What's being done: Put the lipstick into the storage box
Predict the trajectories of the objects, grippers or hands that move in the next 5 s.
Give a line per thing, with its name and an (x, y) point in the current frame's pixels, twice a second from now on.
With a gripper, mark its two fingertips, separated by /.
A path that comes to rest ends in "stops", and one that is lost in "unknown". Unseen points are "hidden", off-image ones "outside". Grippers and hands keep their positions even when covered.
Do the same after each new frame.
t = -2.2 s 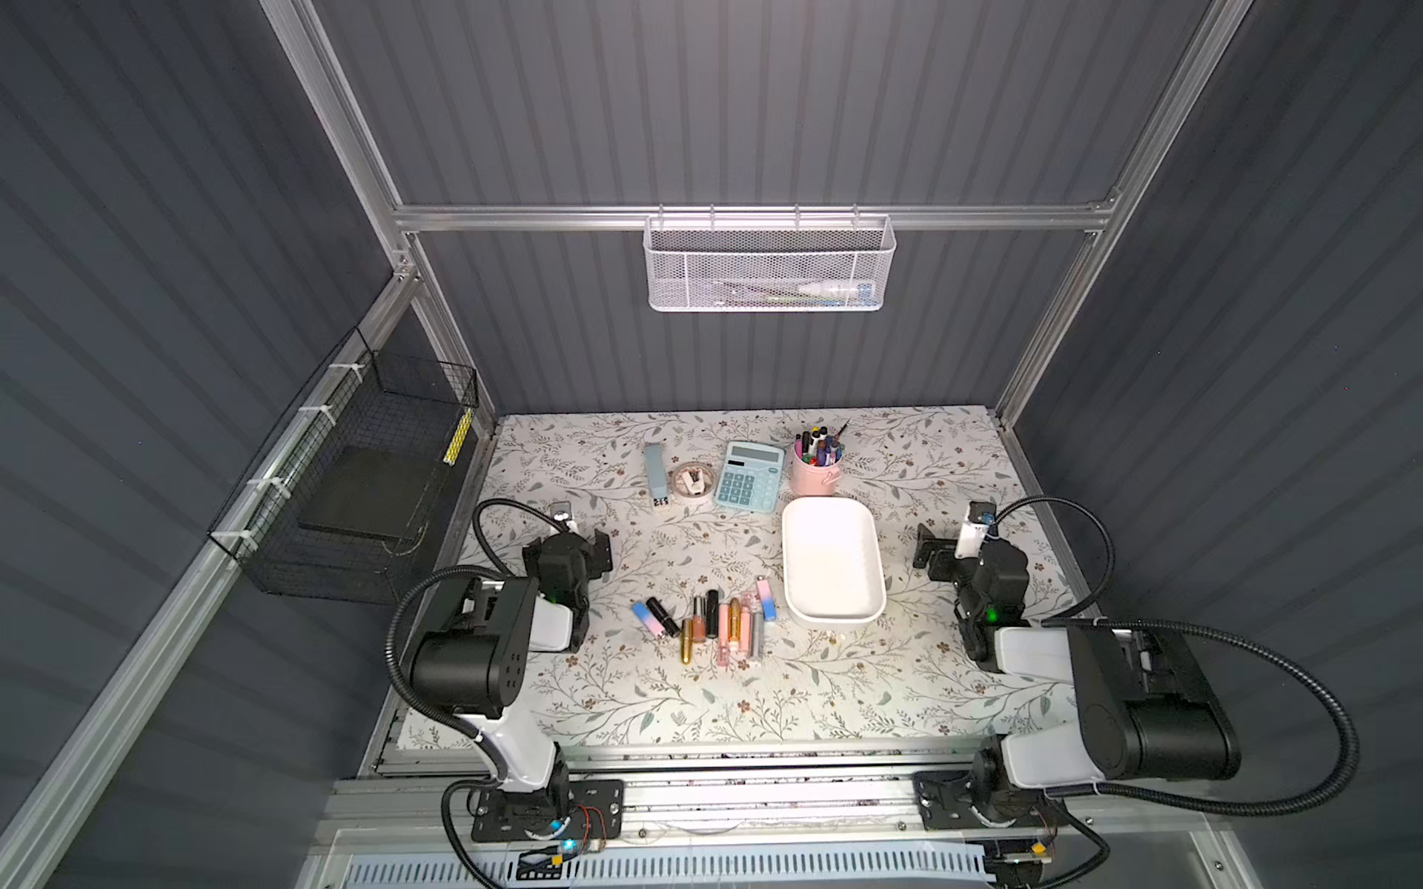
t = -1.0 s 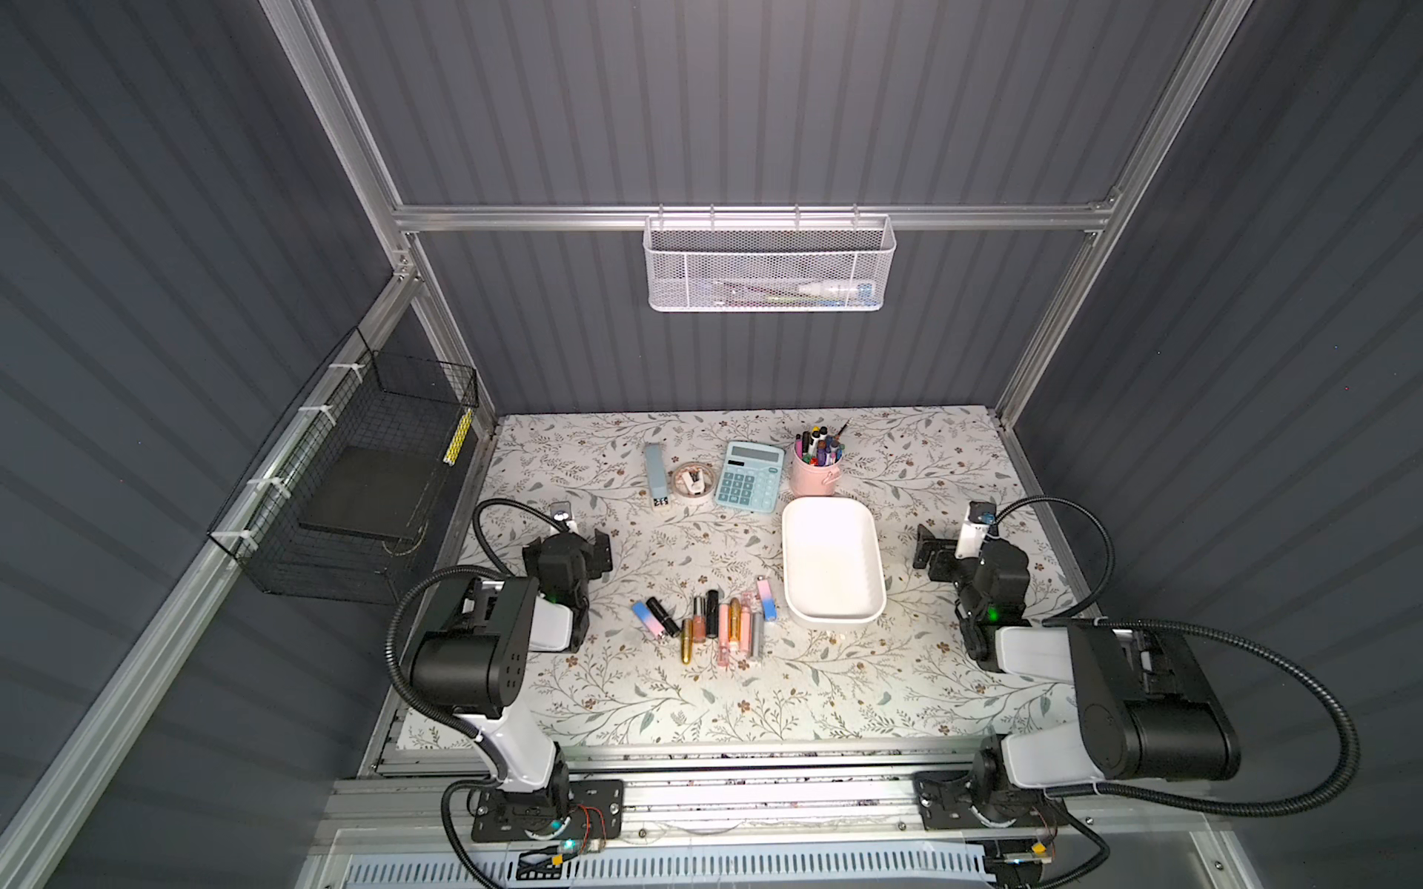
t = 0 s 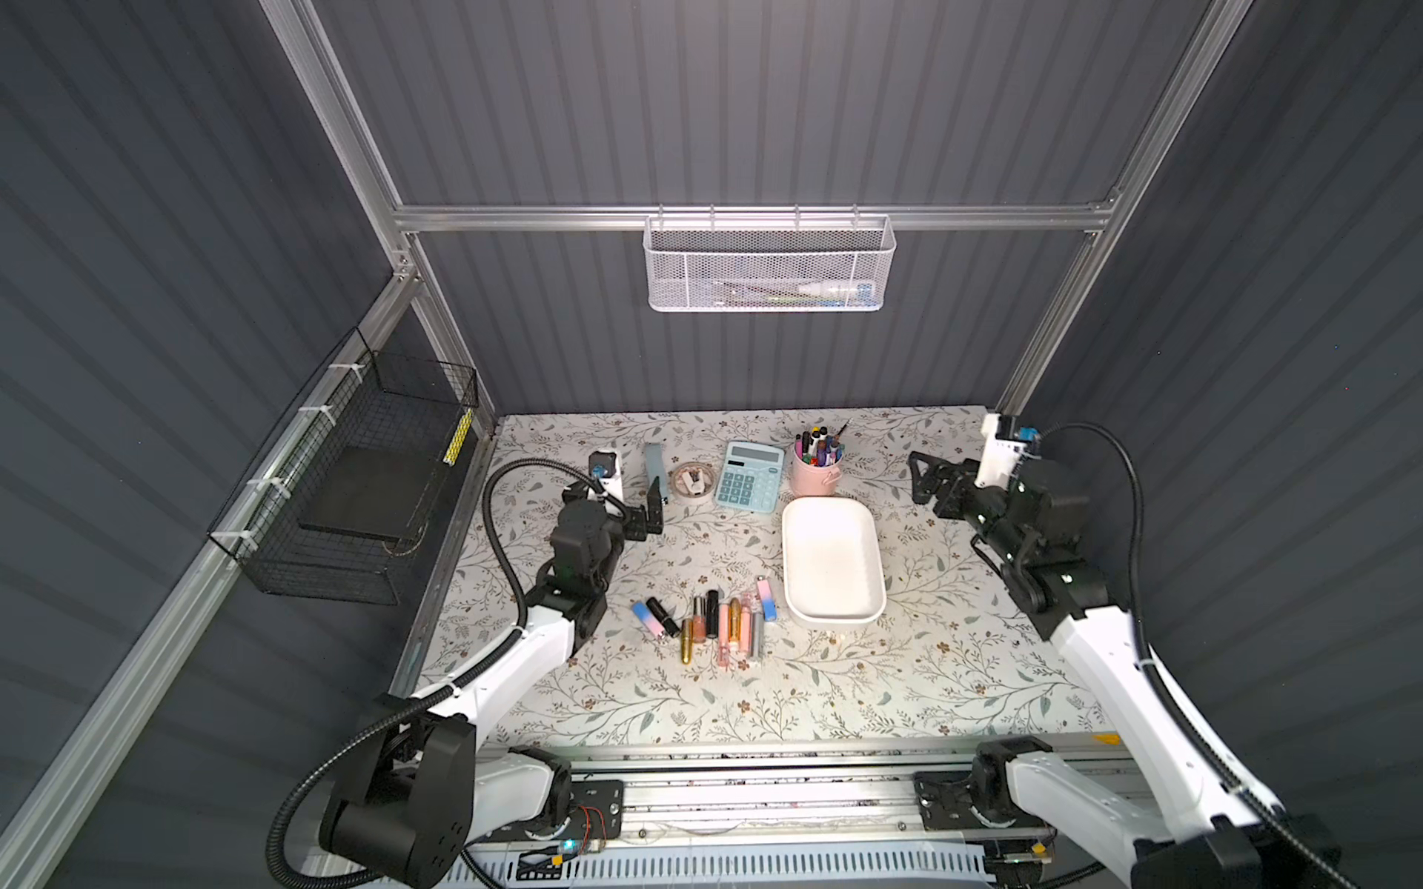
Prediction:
robot's left gripper: (601, 473)/(659, 479) (603, 507)/(660, 502) (578, 549)/(637, 538) (556, 543)/(619, 531) stops
robot's right gripper: (910, 456)/(959, 462) (816, 533)/(850, 530) (726, 601)/(747, 592) (695, 642)/(715, 632) (673, 654)/(693, 645) (678, 660)/(695, 653) (681, 654)/(697, 648) (678, 651)/(694, 646) (682, 649)/(692, 645) (687, 638)/(697, 634) (752, 581)/(764, 579)

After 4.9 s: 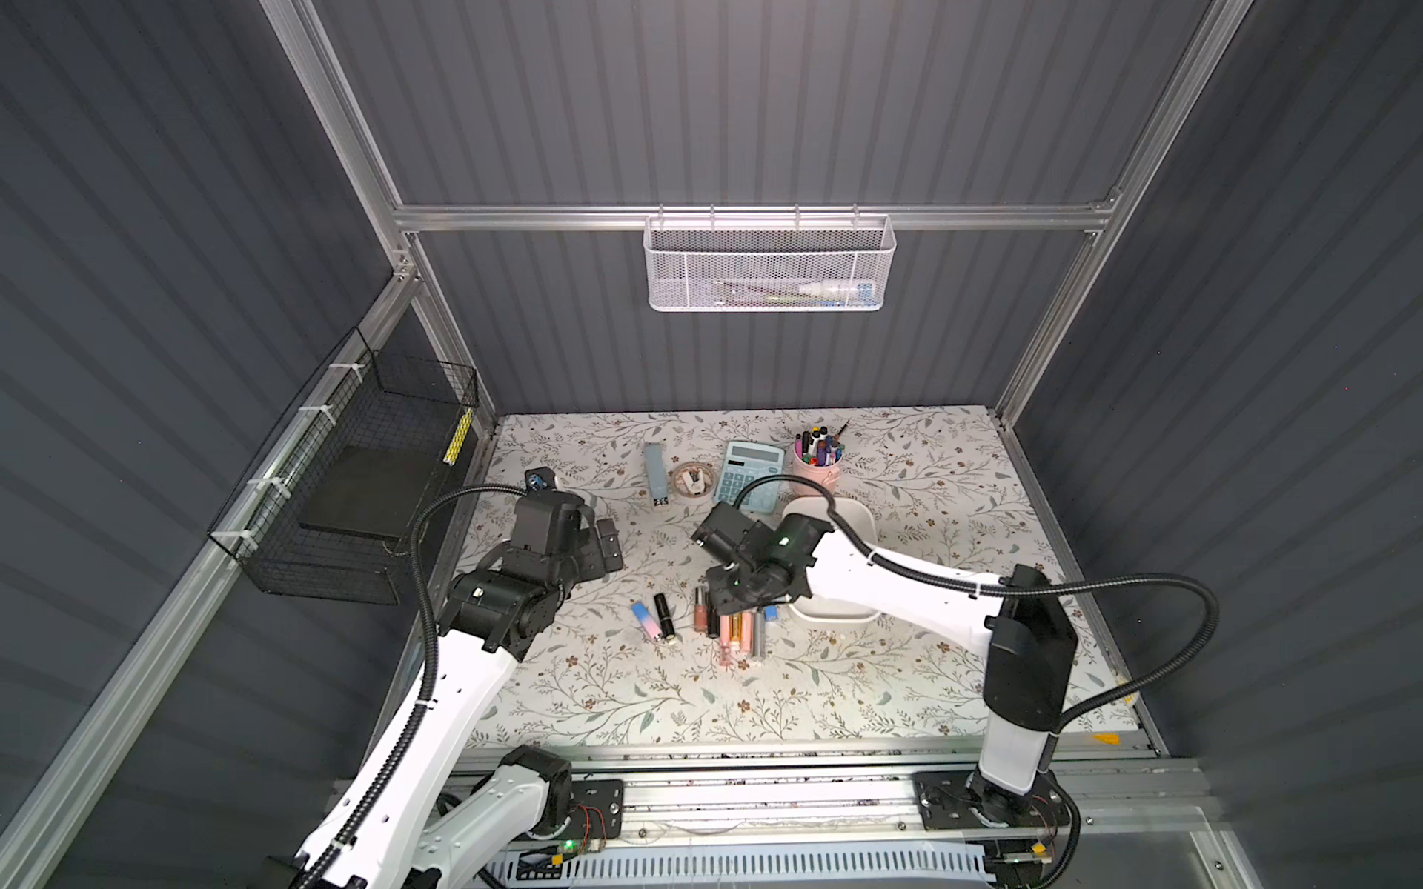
robot's left gripper: (544, 547)/(609, 533) (567, 548)/(628, 536) (580, 550)/(639, 540) (589, 552)/(647, 541) (596, 577)/(651, 563) (591, 581)/(646, 566) (590, 583)/(646, 567) (588, 583)/(644, 567) (579, 583)/(636, 567) stops
robot's right gripper: (724, 595)/(735, 592) (830, 569)/(842, 569) (834, 571)/(847, 572) (830, 558)/(852, 558) (772, 575)/(795, 570) (732, 593)/(752, 587) (723, 607)/(740, 602) (714, 611)/(731, 606) (690, 614)/(707, 609) stops

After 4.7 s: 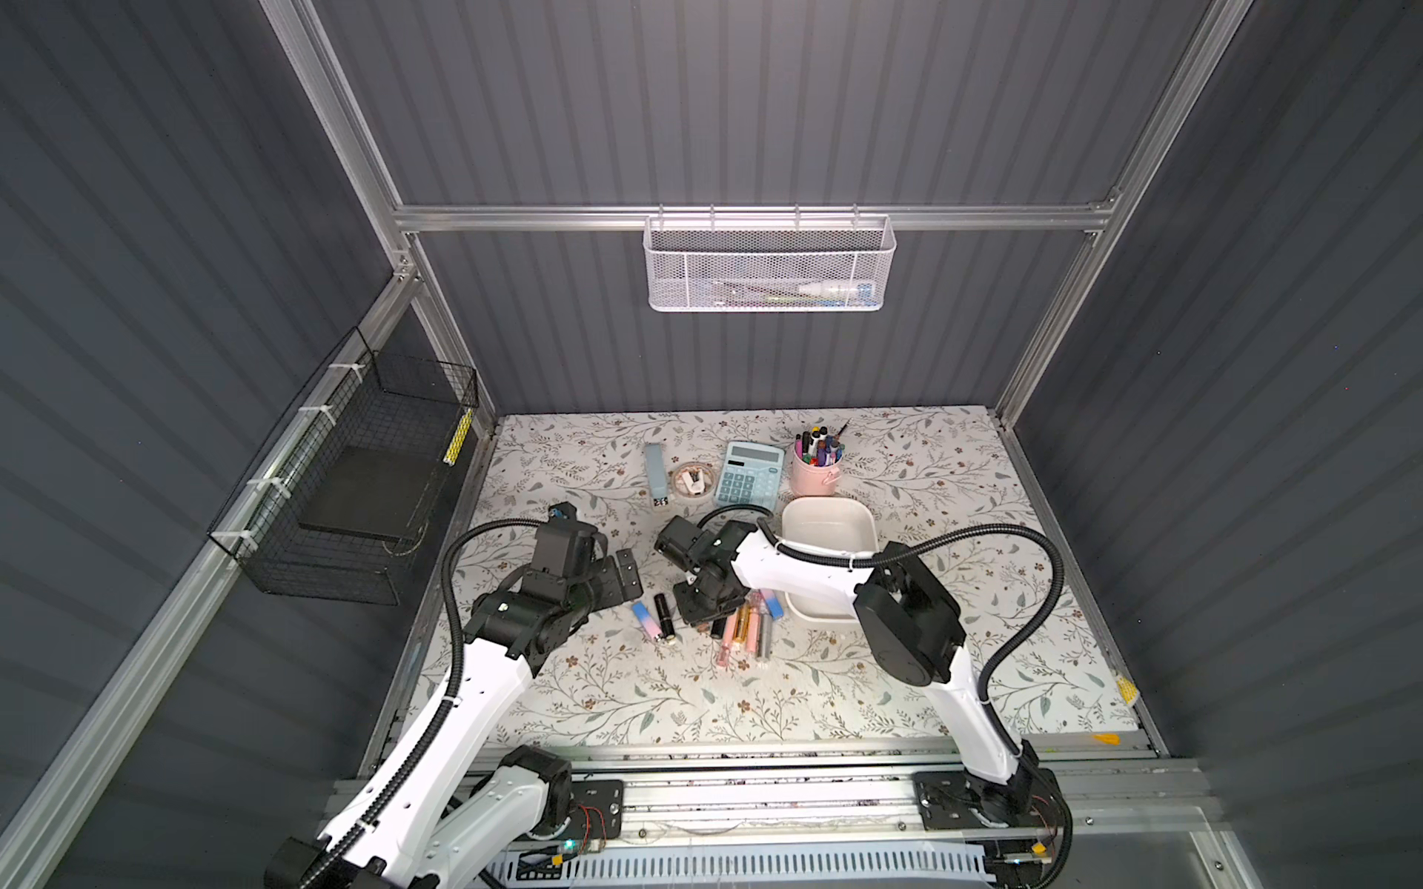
brown lip gloss with silver cap: (700, 609) (702, 609) hidden hidden hidden (822, 564) (821, 562) hidden hidden hidden (816, 562)
robot's right gripper: (689, 620)/(705, 615) (688, 618)/(700, 614) (692, 602)/(704, 597) (769, 545)/(781, 543) (814, 557)/(827, 557) (813, 566)/(829, 566) (802, 546)/(824, 544) (746, 597)/(765, 590) (723, 613)/(742, 606) (681, 611)/(700, 605) (657, 626)/(677, 618)

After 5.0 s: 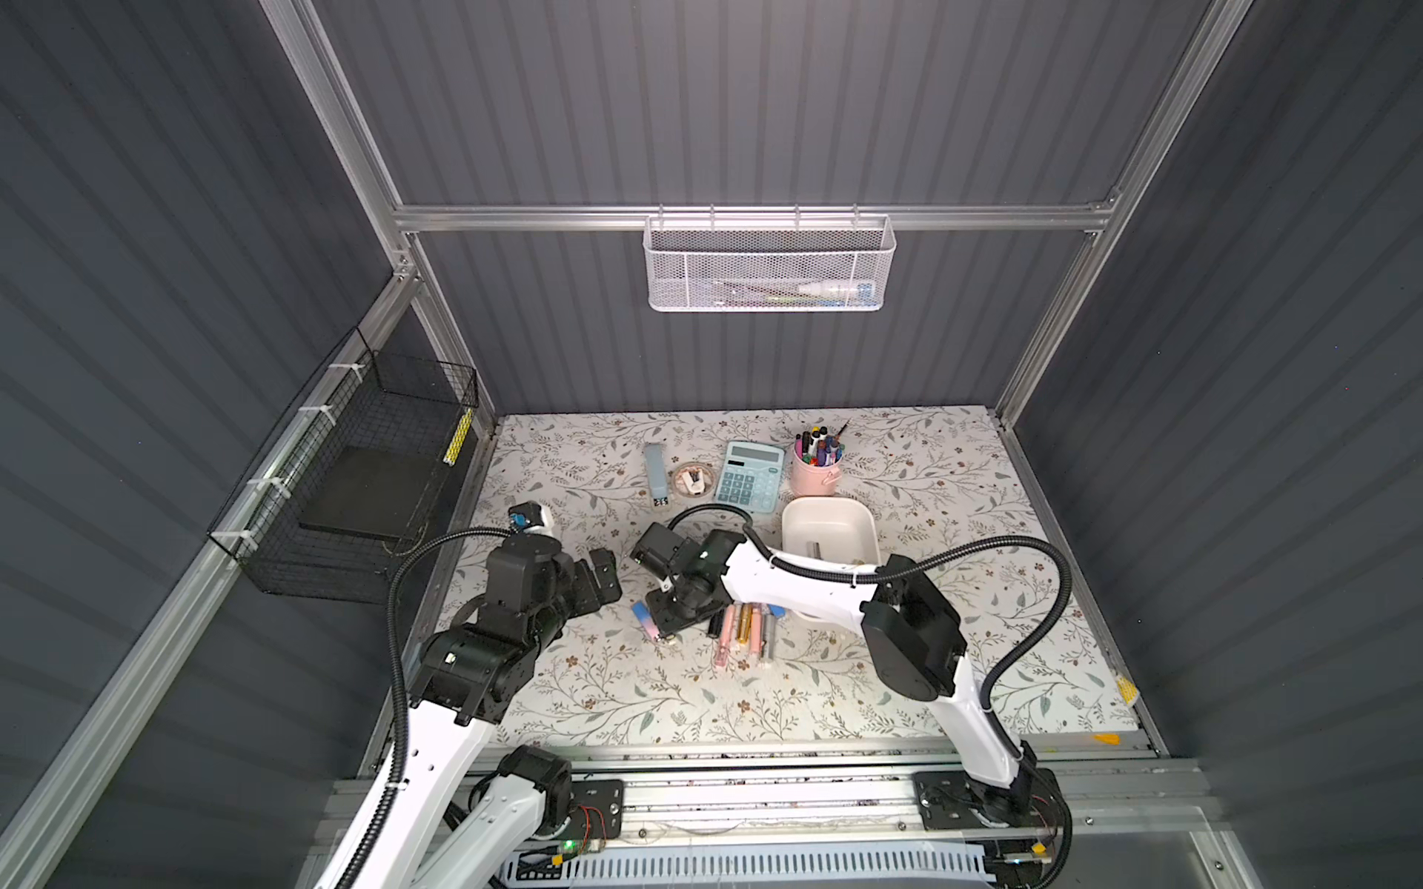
black lipstick with gold band: (665, 616) (665, 616) (665, 616) (672, 616) (674, 614) hidden hidden hidden (821, 558) (831, 556) (832, 557)
robot's left gripper: (551, 574)/(613, 557) (551, 574)/(613, 557) (552, 574)/(614, 557) (554, 573)/(615, 557) (554, 573)/(615, 557) (555, 573)/(616, 557) (561, 573)/(622, 557) (572, 571)/(631, 557) (578, 571)/(637, 557) (596, 572)/(651, 557) (611, 576)/(663, 561)
robot's right gripper: (657, 626)/(677, 618) (654, 630)/(673, 622) (655, 626)/(673, 618) (660, 625)/(677, 618) (662, 621)/(675, 616) (673, 619)/(684, 614) (707, 581)/(719, 577) (764, 552)/(777, 550) (799, 559)/(812, 558) (820, 554)/(833, 555) (825, 561)/(837, 562)

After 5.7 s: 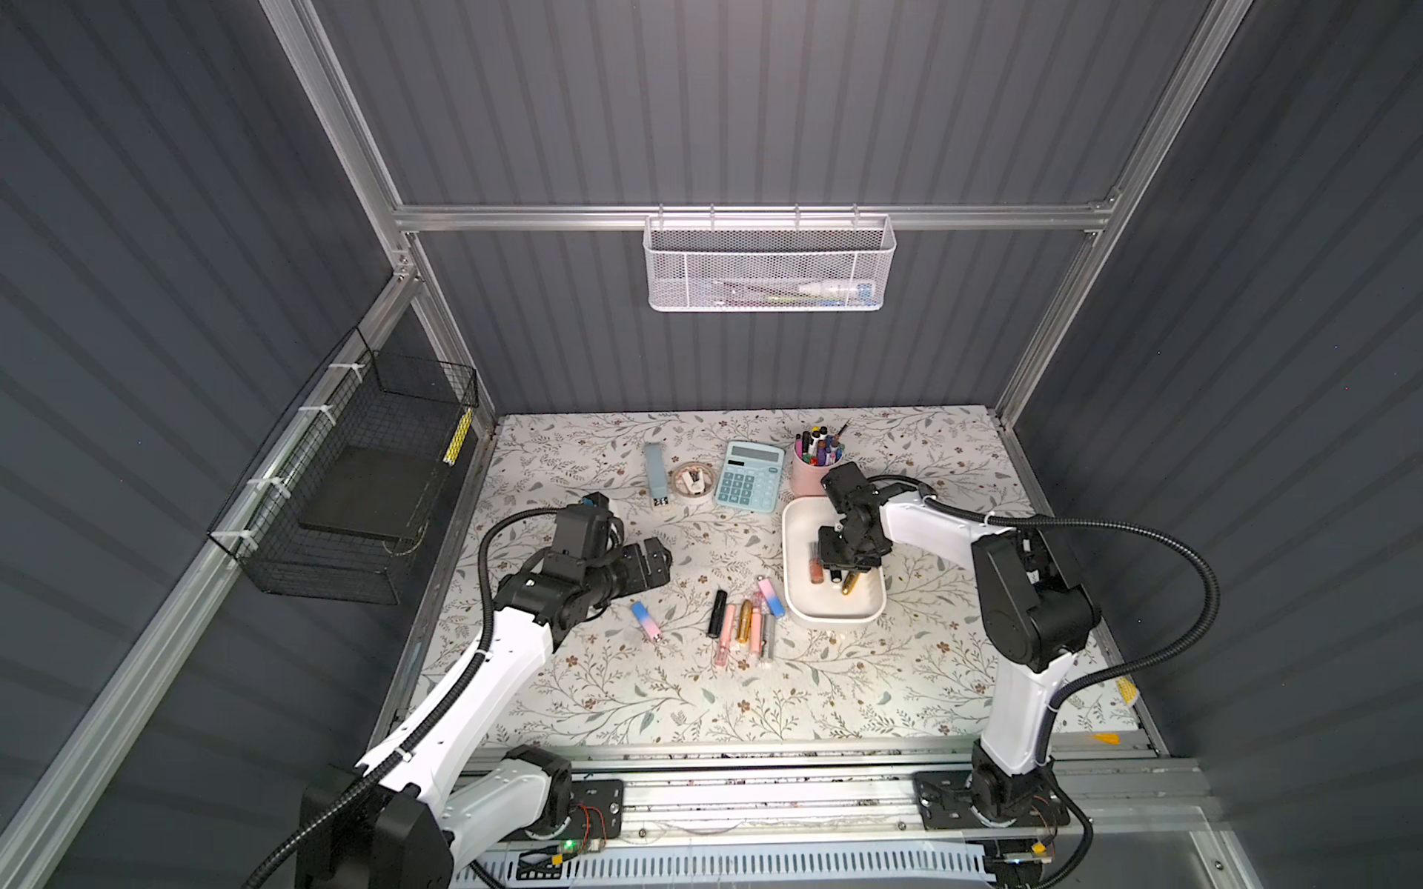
robot's left gripper: (619, 572)/(671, 557) (627, 572)/(678, 558) (623, 578)/(674, 565) (607, 587)/(661, 572) (599, 593)/(654, 579) (599, 602)/(654, 589) (628, 602)/(675, 595) (683, 601)/(721, 604) (702, 600)/(733, 605) stops
robot's right gripper: (824, 564)/(842, 566) (829, 543)/(850, 545) (810, 560)/(831, 559) (770, 602)/(791, 596) (750, 635)/(771, 627) (745, 629)/(766, 620) (807, 581)/(830, 577) (824, 575)/(846, 573) stops

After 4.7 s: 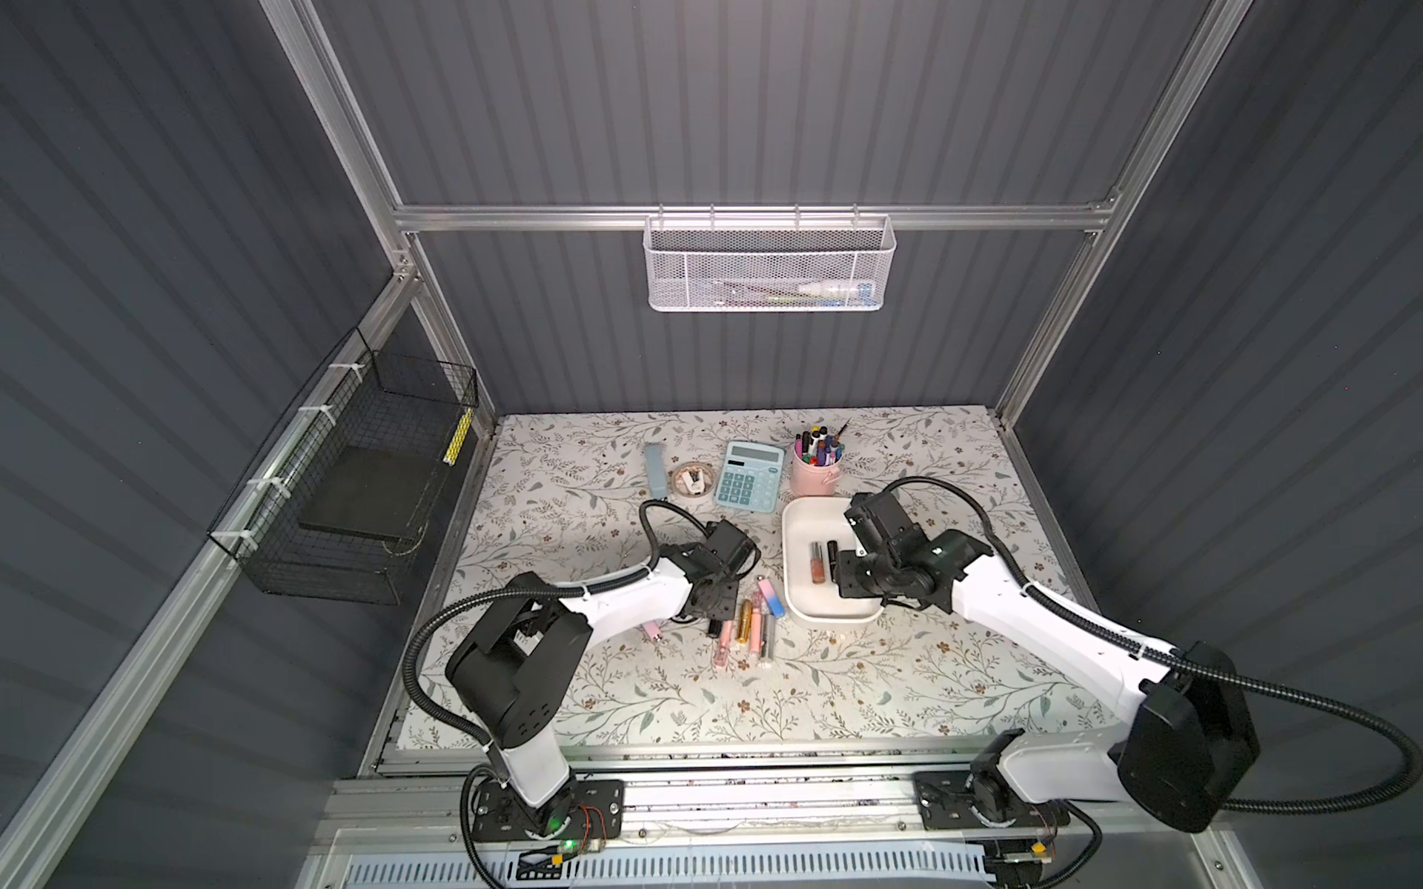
black lipstick: (718, 613) (704, 615) (695, 616) (693, 617) (691, 618) (691, 616) hidden hidden hidden (805, 553) (805, 553)
robot's left gripper: (700, 598)/(722, 601) (699, 599)/(721, 603) (696, 603)/(718, 607) (690, 611)/(711, 615) (694, 614)/(705, 616) (698, 611)/(709, 613) (721, 567)/(732, 569) (785, 524)/(796, 527) (806, 539)/(817, 543) stops
robot's right gripper: (835, 576)/(857, 575) (834, 578)/(856, 577) (835, 580)/(856, 580) (833, 581)/(855, 581) (833, 581)/(854, 581) (834, 582)/(855, 582) (840, 586)/(861, 585) (851, 585)/(873, 585) (866, 580)/(889, 580) stops

